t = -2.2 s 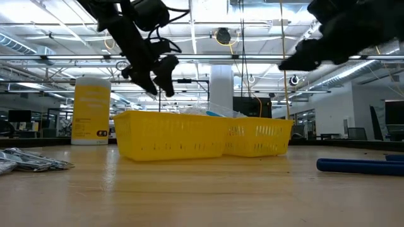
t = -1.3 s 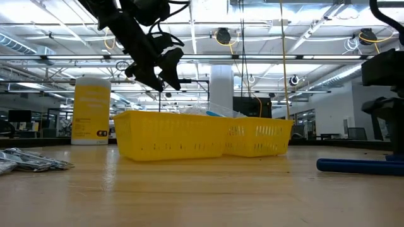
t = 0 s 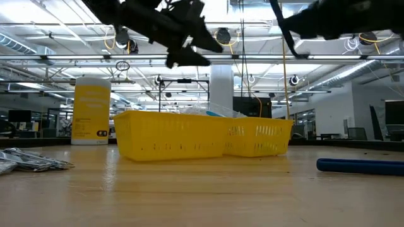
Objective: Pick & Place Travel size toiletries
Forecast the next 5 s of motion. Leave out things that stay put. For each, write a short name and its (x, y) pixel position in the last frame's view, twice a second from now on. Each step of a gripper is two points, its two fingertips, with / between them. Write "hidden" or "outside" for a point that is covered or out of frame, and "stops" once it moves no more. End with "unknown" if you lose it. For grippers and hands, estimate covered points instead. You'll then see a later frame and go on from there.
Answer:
dark blue disposable razor: (286, 26) (272, 20) (267, 21) (267, 21) (247, 33) (199, 50) hidden hidden hidden hidden hidden
robot's left gripper: (212, 63)/(223, 51) (244, 42)/(255, 29) (268, 33)/(280, 17) (270, 28)/(275, 20) (267, 37)/(268, 37) (200, 56)/(200, 56) (150, 107)/(150, 107) (151, 112)/(157, 110) (152, 108)/(165, 103) (158, 102)/(171, 95) (158, 102)/(172, 94)
robot's right gripper: (280, 26)/(279, 27) (265, 14)/(264, 14) (261, 17)/(261, 18) (264, 10)/(263, 11) (262, 17)/(259, 21) (270, 13)/(262, 30) (273, 15)/(265, 31) (273, 18)/(265, 34) (274, 28)/(266, 42) outside/(370, 78) outside

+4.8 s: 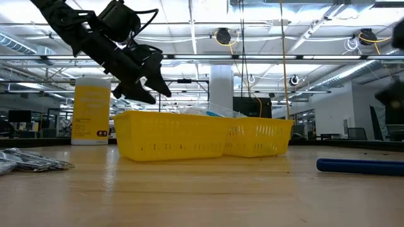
dark blue disposable razor: hidden hidden hidden hidden (352, 70) (284, 28) (245, 126) (245, 126) hidden hidden hidden
robot's left gripper: (158, 102)/(172, 94) (159, 102)/(172, 94) (159, 102)/(172, 94) (158, 102)/(172, 94) (160, 100)/(173, 91) (207, 69)/(216, 58) (263, 42)/(277, 30) (219, 68)/(225, 66) (207, 75)/(216, 75) stops
robot's right gripper: outside outside outside (397, 176)/(393, 175) (330, 58)/(328, 58) outside/(285, 0) (271, 7)/(271, 7) (270, 62)/(264, 66) (256, 117)/(245, 116) (246, 102)/(241, 102) (243, 115)/(241, 117)

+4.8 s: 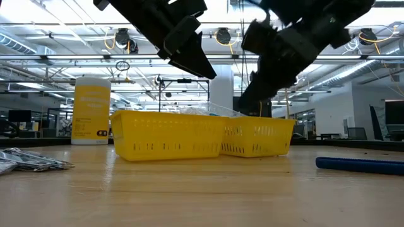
dark blue disposable razor: hidden hidden hidden hidden hidden hidden hidden hidden hidden (278, 128) (280, 102)
yellow plastic basket: (251, 136) (256, 137) (263, 137) (258, 137) (258, 137) (268, 137) (273, 137) (274, 137) (272, 137) (284, 137) (283, 137)
toothbrushes in clear wrappers: (232, 122) (232, 122) (244, 122) (240, 122) (242, 122) (251, 122) (257, 122) (258, 122) (258, 122) (268, 120) (262, 121)
robot's right gripper: (242, 102)/(240, 105) (247, 137)/(245, 138) (276, 157)/(274, 156) (281, 177)/(278, 174) (281, 175)/(281, 175) (258, 120)/(258, 120) (271, 133)/(269, 132) (302, 173)/(295, 167) (313, 172)/(312, 172) (293, 144)/(293, 144) (285, 101)/(285, 102)

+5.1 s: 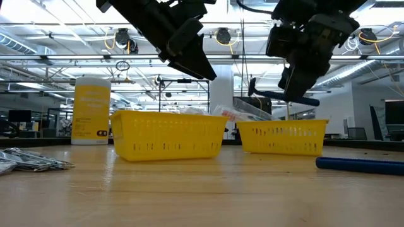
dark blue disposable razor: (281, 96) (248, 63) (232, 41) hidden hidden hidden hidden (159, 79) (151, 98) hidden hidden
robot's left gripper: (205, 78)/(215, 78) (222, 61)/(234, 53) (234, 31)/(248, 19) (233, 15)/(248, 3) outside outside (230, 7)/(231, 7) (174, 71)/(175, 70) (151, 110)/(152, 110) (148, 111)/(156, 110) (170, 89)/(178, 82)
robot's right gripper: (286, 97)/(286, 98) (242, 63)/(242, 64) (223, 22)/(223, 22) outside outside outside outside outside outside outside/(252, 1) (302, 96)/(306, 93)

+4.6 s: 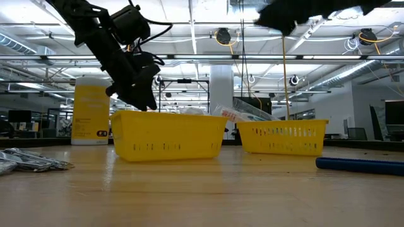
yellow plastic basket: (282, 137) (278, 137) (274, 137) (268, 127) (259, 134) (255, 137) (252, 137) stops
toothbrushes in clear wrappers: (260, 121) (256, 121) (252, 122) (253, 121) (240, 123) (235, 124) (231, 124) stops
robot's left gripper: (149, 111)/(157, 109) (174, 82)/(183, 75) (180, 72)/(188, 63) (181, 71)/(188, 63) (180, 72)/(188, 64) (180, 72)/(188, 64) (180, 72)/(188, 64) (180, 73)/(188, 65) (179, 73)/(187, 66) (177, 77)/(185, 69) (175, 81)/(183, 73)
robot's right gripper: (257, 6)/(253, 17) (308, 111)/(312, 108) (294, 118)/(295, 121) (283, 128)/(283, 131) (278, 91)/(274, 101) (278, 126)/(280, 128) (266, 108)/(265, 112) (363, 77)/(346, 90) outside outside/(386, 139) (402, 160)/(380, 156)

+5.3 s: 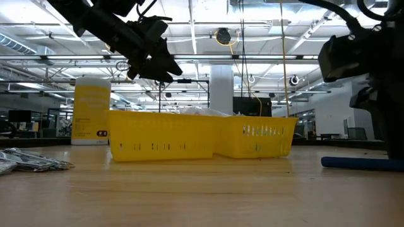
dark blue disposable razor: (372, 165) (378, 139) (329, 102) (267, 61) (255, 49) (254, 47) (217, 58) (152, 89) hidden hidden hidden
robot's left gripper: (175, 81)/(183, 73) (175, 80)/(183, 73) (187, 74)/(194, 66) (229, 46)/(231, 36) (257, 39)/(263, 30) (261, 36)/(263, 33) (240, 38)/(240, 37) (164, 89)/(165, 89) (163, 107)/(167, 107) (135, 82)/(141, 78) (8, 92)/(9, 81)
robot's right gripper: outside (394, 172)/(392, 171) (280, 57)/(280, 58) (257, 53)/(257, 53) (254, 53)/(254, 54) (254, 52)/(254, 53) (256, 64)/(255, 69) (257, 63)/(256, 70) (257, 65)/(256, 72) (261, 62)/(259, 68) (264, 59)/(262, 65)

